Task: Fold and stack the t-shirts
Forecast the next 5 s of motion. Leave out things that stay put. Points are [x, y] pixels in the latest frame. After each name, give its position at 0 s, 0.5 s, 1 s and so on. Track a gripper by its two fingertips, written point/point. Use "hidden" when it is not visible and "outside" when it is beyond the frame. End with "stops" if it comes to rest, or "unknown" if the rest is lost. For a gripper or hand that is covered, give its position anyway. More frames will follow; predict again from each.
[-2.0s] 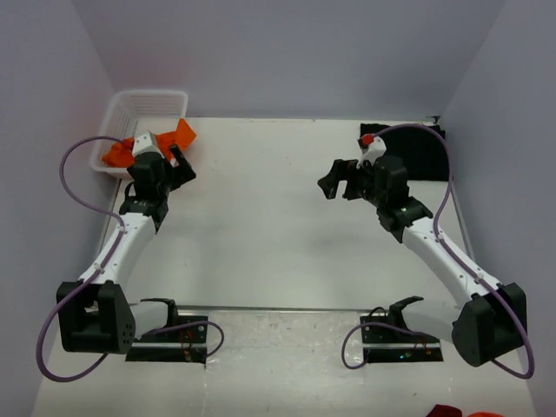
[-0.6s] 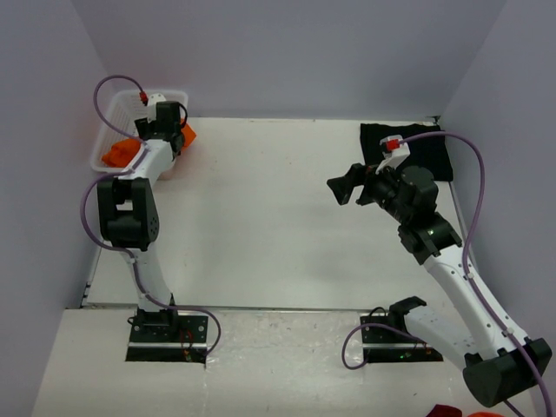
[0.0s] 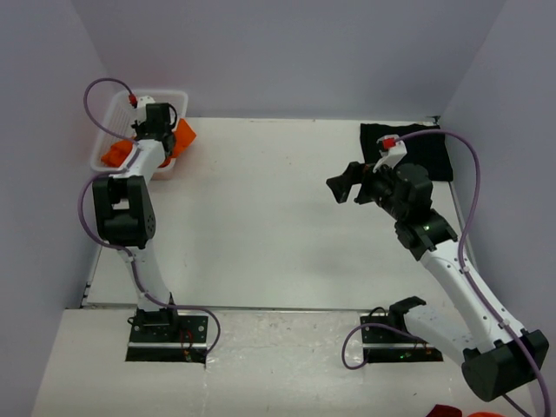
orange t-shirt: [149, 148] [160, 128] [212, 129] [238, 247] [240, 236] [243, 228] [243, 229] [248, 220] [258, 211] [274, 215] [290, 220]
robot's left gripper: [145, 147]/[145, 147] [156, 80]/[156, 80] [167, 68]/[167, 68] [251, 186]/[251, 186] [257, 165]/[257, 165] [255, 167]/[255, 167] [249, 170]/[249, 170] [245, 171]/[245, 171] [217, 148]/[217, 148] [205, 150]/[205, 150] [204, 181]/[204, 181]
robot's right gripper: [328, 180]/[355, 175] [332, 178]/[360, 176] [338, 172]/[368, 171] [322, 188]/[349, 184] [278, 249]/[296, 242] [286, 265]/[305, 260] [282, 261]/[296, 259] [287, 259]/[287, 259] [330, 176]/[330, 176] [372, 156]/[372, 156] [420, 152]/[420, 152]

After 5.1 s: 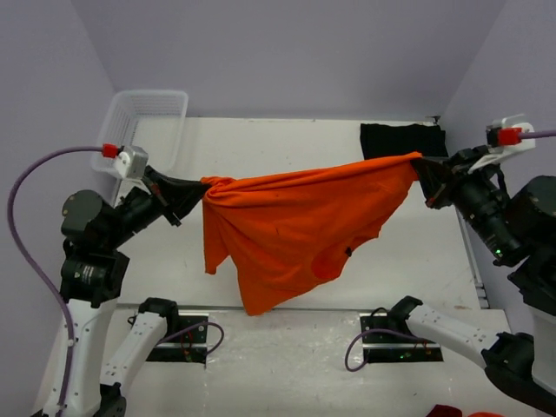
orange t-shirt: [293, 221] [301, 220] [309, 219] [314, 219] [314, 219] [314, 219] [315, 219] [318, 219] [318, 219] [314, 216] [308, 212]
robot's left gripper: [209, 183]/[209, 183] [199, 192]/[221, 187] [220, 219]/[229, 217] [251, 249]/[253, 249] [246, 261]/[253, 262] [249, 254]/[256, 255] [251, 252]/[251, 252] [248, 247]/[248, 247] [248, 247]/[248, 247] [246, 248]/[246, 248] [236, 184]/[236, 184]
robot's right gripper: [413, 154]/[413, 154] [356, 144]/[356, 144] [338, 136]/[370, 132] [324, 215]/[355, 212] [313, 228]/[341, 223] [314, 229]/[342, 224] [304, 263]/[329, 260] [319, 287]/[338, 289] [323, 287]/[333, 289] [323, 286]/[323, 286] [353, 178]/[353, 178]

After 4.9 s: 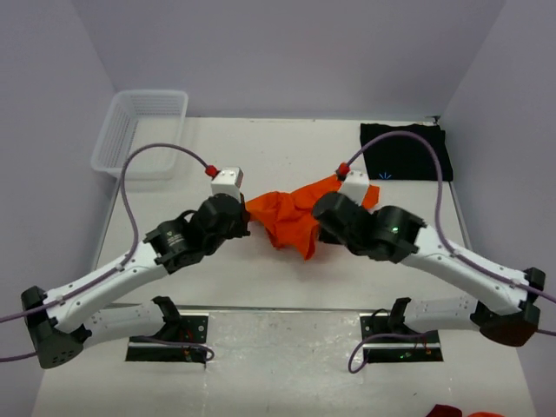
orange t-shirt: [309, 211] [305, 214] [314, 219] [311, 223] [301, 200] [297, 183] [303, 220] [294, 217] [288, 133] [283, 127] [278, 153]
robot's left gripper: [249, 216]/[249, 216] [190, 163]/[190, 163] [124, 168]/[124, 168] [144, 175]/[144, 175] [181, 161]/[181, 161] [132, 138]/[132, 138] [153, 140]/[153, 140] [195, 175]/[195, 175] [190, 65]/[190, 65] [169, 52]/[169, 52] [109, 63]/[109, 63]
robot's right gripper: [322, 226]/[322, 226] [427, 135]/[427, 135] [484, 143]/[484, 143] [451, 139]/[451, 139] [412, 86]/[412, 86] [469, 79]/[469, 79] [435, 89]/[435, 89] [369, 111]/[369, 111] [366, 42]/[366, 42] [391, 37]/[391, 37] [551, 82]/[551, 82]

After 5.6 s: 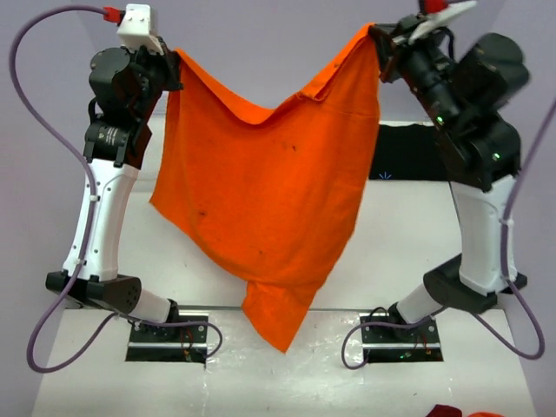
orange t-shirt: [273, 182] [291, 102] [295, 174] [291, 248] [282, 230] [282, 191] [284, 159] [286, 174] [278, 141] [284, 96] [282, 172]
robot's left gripper: [179, 52]/[179, 52] [167, 63]/[167, 63] [110, 92]/[110, 92] [201, 156]/[201, 156] [203, 170]/[203, 170] [202, 145]/[202, 145] [189, 109]/[189, 109] [175, 56]/[175, 56] [195, 48]/[195, 48] [188, 62]/[188, 62] [192, 197]/[192, 197]
robot's right gripper: [375, 24]/[375, 24] [403, 46]/[403, 46] [501, 95]/[501, 95] [347, 125]/[347, 125] [347, 146]/[347, 146] [351, 114]/[351, 114] [380, 95]/[380, 95] [445, 53]/[445, 53] [350, 34]/[350, 34] [369, 49]/[369, 49] [370, 194]/[370, 194]

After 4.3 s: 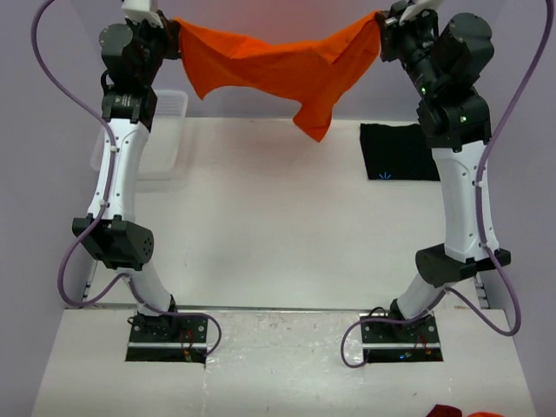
orange t-shirt: [285, 70] [281, 154] [284, 213] [285, 227] [285, 227] [288, 224] [284, 168] [278, 94] [280, 114] [282, 137] [279, 115]
robot's left gripper: [180, 22]/[180, 22] [196, 189]/[196, 189] [183, 211]/[183, 211] [187, 224]/[187, 224] [187, 219]/[187, 219] [179, 207]/[179, 207] [181, 133]/[181, 133] [166, 60]/[166, 60] [135, 50]/[135, 50] [182, 12]/[182, 12] [176, 52]/[176, 52]
robot's right gripper: [377, 13]/[377, 13] [356, 183]/[356, 183] [371, 228]/[371, 228] [367, 236]/[367, 236] [362, 239]/[362, 239] [352, 249]/[352, 249] [367, 113]/[367, 113] [375, 48]/[375, 48] [464, 42]/[464, 42] outside [376, 20]/[376, 20]

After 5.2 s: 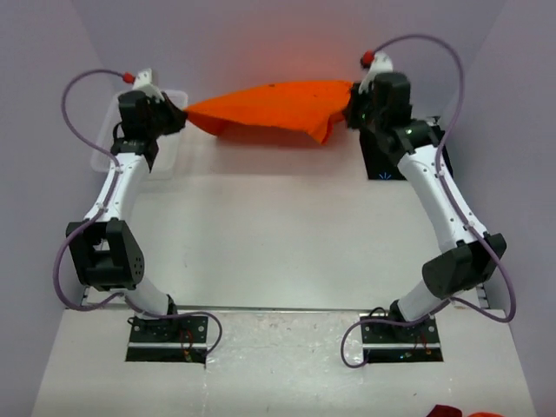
orange t-shirt: [278, 108] [274, 183] [278, 206] [278, 206] [278, 205] [278, 204] [278, 202] [278, 202] [278, 202] [278, 202] [296, 176]
robot's left gripper: [187, 114]/[187, 114] [194, 212]/[194, 212] [192, 224]/[192, 224] [183, 228]/[183, 228] [183, 222]/[183, 222] [184, 219]/[184, 219] [186, 211]/[186, 211] [187, 212]/[187, 212] [188, 211]/[188, 211] [188, 209]/[188, 209] [179, 178]/[179, 178]
robot's right gripper: [344, 110]/[344, 110] [340, 214]/[340, 214] [344, 239]/[344, 239] [346, 230]/[346, 230] [338, 213]/[338, 213] [343, 206]/[343, 206] [346, 198]/[346, 198] [346, 198]/[346, 198] [346, 197]/[346, 197] [345, 197]/[345, 197] [361, 154]/[361, 154]

